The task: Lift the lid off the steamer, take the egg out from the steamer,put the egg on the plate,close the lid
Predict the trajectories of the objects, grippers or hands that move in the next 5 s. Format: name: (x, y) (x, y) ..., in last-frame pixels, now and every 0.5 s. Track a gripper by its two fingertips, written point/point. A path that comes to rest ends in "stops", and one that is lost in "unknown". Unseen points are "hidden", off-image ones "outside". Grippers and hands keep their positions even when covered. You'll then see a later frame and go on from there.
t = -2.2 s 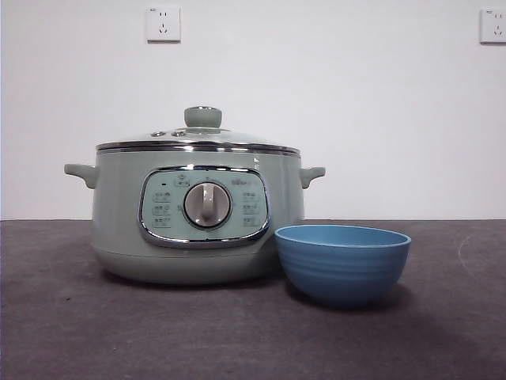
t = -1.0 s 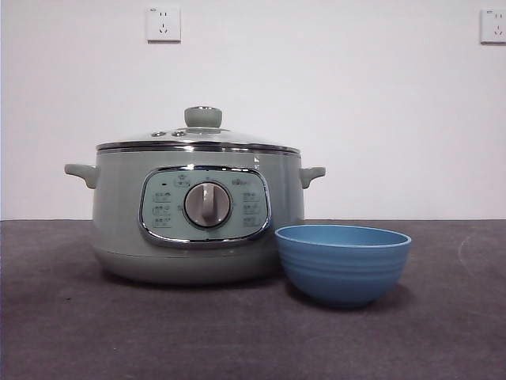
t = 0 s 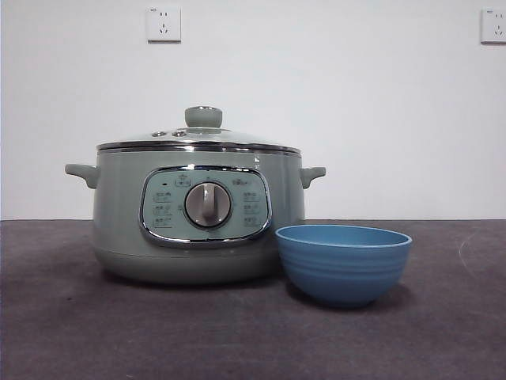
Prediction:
glass lid with green knob: (199, 135) (199, 135) (199, 135) (199, 135) (199, 135) (199, 135) (199, 135) (198, 108) hidden hidden hidden
left gripper: outside (89, 6)/(134, 0) (134, 34)/(182, 14) (171, 83)/(220, 62) (184, 127)/(232, 115) (190, 129)/(236, 121) (192, 127)/(225, 125) (189, 93)/(223, 92) outside outside outside
right gripper: outside outside outside outside outside outside outside outside (372, 0)/(421, 12) (291, 24)/(347, 48) (180, 86)/(244, 119)

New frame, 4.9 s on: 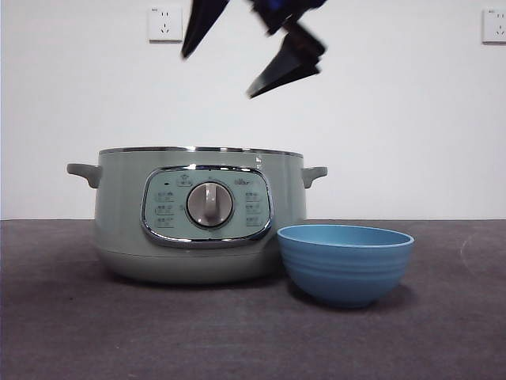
brown egg: hidden hidden hidden hidden (274, 5) (348, 57) (341, 177) (338, 255) hidden hidden hidden
right gripper: (183, 57)/(248, 96) (168, 181)/(228, 194) (166, 213)/(217, 225) (185, 174)/(221, 182) (246, 6)/(281, 11) (317, 62)/(355, 64) (309, 182)/(347, 186) (307, 262)/(344, 266) (300, 272)/(346, 277) (284, 205)/(339, 213) outside

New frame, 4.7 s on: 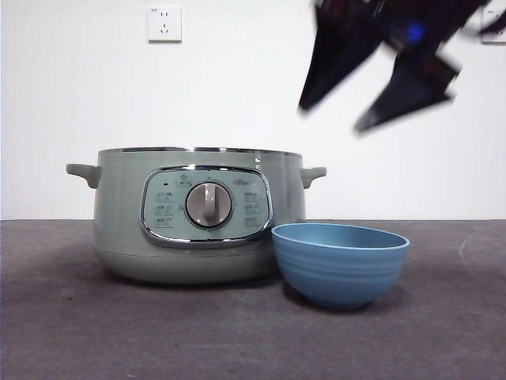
glass lid with green knob: hidden hidden (187, 65) (204, 111) (201, 126) (197, 128) (202, 135) stops
left gripper: outside outside (179, 39)/(216, 39) (196, 93)/(231, 94) (194, 111)/(228, 111) (191, 113)/(225, 113) (195, 125)/(228, 124) (195, 127)/(228, 126) (191, 129)/(230, 127) (186, 129)/(234, 124) (148, 57)/(202, 37)

